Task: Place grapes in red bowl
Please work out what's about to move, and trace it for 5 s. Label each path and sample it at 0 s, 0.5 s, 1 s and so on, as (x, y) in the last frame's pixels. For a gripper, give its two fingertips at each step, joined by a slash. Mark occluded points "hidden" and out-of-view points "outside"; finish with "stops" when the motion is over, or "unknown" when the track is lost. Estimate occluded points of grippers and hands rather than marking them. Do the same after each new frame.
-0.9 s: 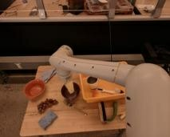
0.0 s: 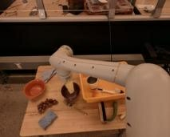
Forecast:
robot's right gripper: (71, 91)/(60, 78) (71, 91)/(60, 78) (71, 91)/(60, 78) (71, 91)/(60, 78) (69, 92)/(59, 79) (59, 96)/(49, 81) (53, 103)/(45, 88) (52, 105)/(47, 90) (51, 105)/(47, 90) (48, 106)/(46, 92) (47, 105)/(46, 96)

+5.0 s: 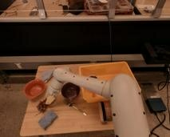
bunch of purple grapes: (45, 104) (45, 104) (46, 103) (47, 101) (49, 99) (50, 87) (49, 79) (45, 78) (45, 78) (38, 77) (32, 77)
robot's right gripper: (47, 105)/(46, 96) (47, 107)/(43, 94) (46, 106)/(43, 96) (45, 102)/(45, 100) (49, 97)/(49, 96) (53, 83)/(53, 82) (50, 75)/(50, 74) (47, 74)/(47, 73) (47, 74)/(47, 73) (41, 73)/(41, 72) (33, 73)/(33, 71)

